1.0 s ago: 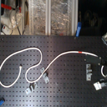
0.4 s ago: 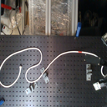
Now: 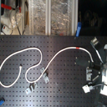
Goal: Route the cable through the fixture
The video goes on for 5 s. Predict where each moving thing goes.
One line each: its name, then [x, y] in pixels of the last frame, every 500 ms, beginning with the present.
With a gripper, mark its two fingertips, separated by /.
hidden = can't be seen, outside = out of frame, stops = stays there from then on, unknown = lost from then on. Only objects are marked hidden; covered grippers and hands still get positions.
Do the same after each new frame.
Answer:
robot's right gripper: [96, 67]/[96, 66] [89, 69]/[89, 68] [86, 70]/[86, 69] [81, 70]/[82, 69] [80, 71]/[80, 70] [78, 76]/[79, 75] [79, 77]/[80, 76] [80, 76]/[80, 75] [81, 76]/[81, 75] [82, 75]/[82, 74] [82, 75]/[82, 74]

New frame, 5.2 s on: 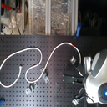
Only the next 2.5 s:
robot's right gripper: [82, 75]/[82, 74] [83, 74]/[83, 73] [81, 72]/[81, 71] [79, 71]/[79, 70] [76, 72]/[77, 71] [76, 72]/[76, 71]

